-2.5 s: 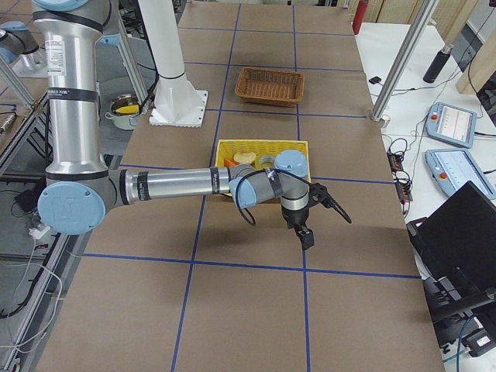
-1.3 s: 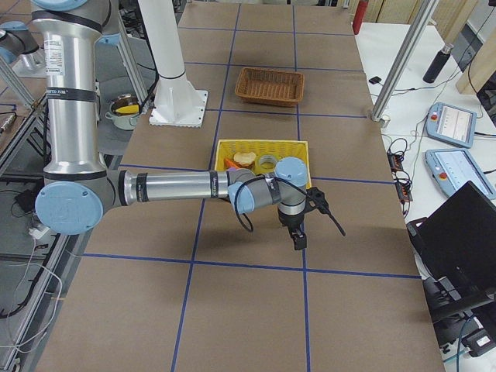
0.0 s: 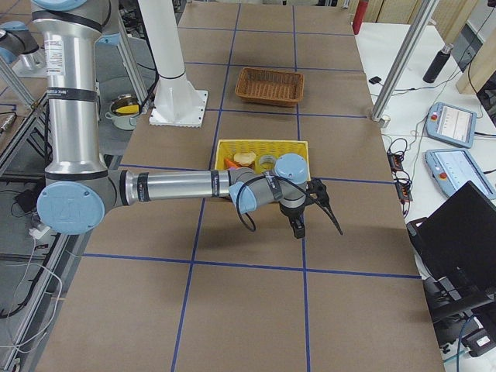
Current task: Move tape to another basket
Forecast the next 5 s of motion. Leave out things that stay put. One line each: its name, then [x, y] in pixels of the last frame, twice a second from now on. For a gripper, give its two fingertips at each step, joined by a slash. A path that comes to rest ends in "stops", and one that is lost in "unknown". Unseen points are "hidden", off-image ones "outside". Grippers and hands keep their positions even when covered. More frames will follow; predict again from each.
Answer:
yellow tape roll: [267, 162] hidden hidden hidden hidden hidden hidden hidden hidden hidden [271, 71]
right gripper: [297, 238]/[304, 236] [299, 212]/[305, 212] [295, 193]/[302, 192] [289, 182]/[295, 180] [283, 173]/[290, 171] [281, 172]/[288, 170] [279, 171]/[286, 169] [281, 153]/[288, 154] [279, 125]/[285, 125] [277, 96]/[282, 97] [271, 76]/[275, 76]

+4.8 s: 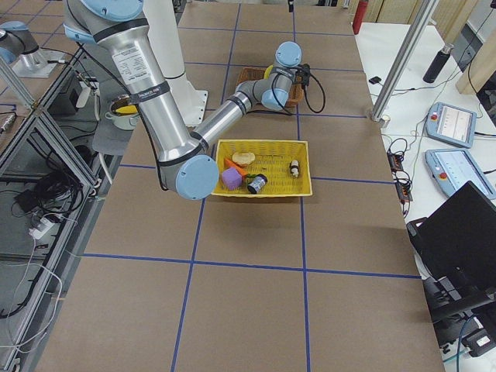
yellow tape roll: [275, 75] [267, 65] [260, 56] [260, 51] [262, 48] [258, 44] [254, 40] [253, 37] [253, 34] stops
right gripper: [276, 81]/[280, 81] [266, 71]/[270, 71] [259, 62]/[263, 65] [258, 56]/[262, 59] [260, 51]/[264, 53] [255, 48]/[260, 51] [251, 46]/[256, 49] [249, 44]/[255, 46] [249, 41]/[255, 43] [251, 41]/[257, 44] [254, 43]/[260, 45]
left gripper: [291, 12]/[291, 10] [291, 18]/[290, 16] [283, 30]/[282, 28] [271, 32]/[271, 30] [259, 30]/[259, 27] [257, 30]/[257, 26] [256, 30]/[256, 25] [255, 28]/[255, 23] [254, 26]/[255, 21] [256, 26]/[257, 21] [259, 26]/[259, 21]

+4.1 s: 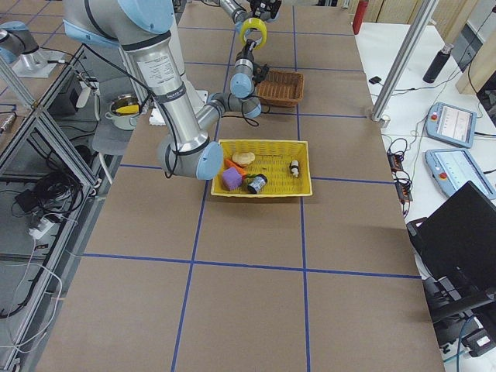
yellow tape roll: [253, 33] [255, 34] [256, 34] [258, 35] [267, 41] [276, 47] [275, 51] [273, 57] [273, 65] [272, 72] [270, 78]
right gripper: [249, 40]/[255, 43] [251, 42]/[258, 44] [254, 43]/[260, 45] [257, 47]/[263, 49] [266, 74]/[271, 76] [274, 102]/[278, 103] [292, 150]/[297, 150] [305, 193]/[312, 192] [308, 215]/[315, 213] [308, 225]/[316, 222] [307, 226]/[315, 223]
left gripper: [254, 26]/[255, 21] [257, 26]/[257, 21] [259, 26]/[259, 21] [262, 27]/[262, 22] [269, 36]/[269, 31] [275, 45]/[275, 41] [275, 52]/[275, 48] [274, 59]/[273, 55] [274, 70]/[273, 66] [272, 77]/[272, 73] [270, 83]/[270, 79]

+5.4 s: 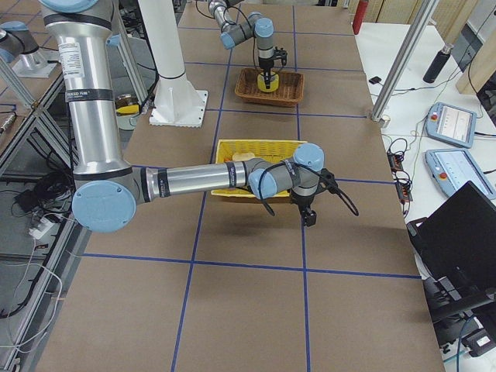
right gripper: [307, 226]/[315, 224] [307, 225]/[314, 223] [306, 224]/[314, 221] [306, 223]/[314, 220] [303, 221]/[312, 219] [300, 219]/[310, 217] [296, 222]/[306, 221] [292, 227]/[302, 226] stops
left gripper: [268, 88]/[268, 83] [270, 85]/[270, 81] [271, 82]/[271, 78] [274, 77]/[274, 73] [284, 47]/[284, 43] [295, 16]/[295, 14] outside outside outside outside outside

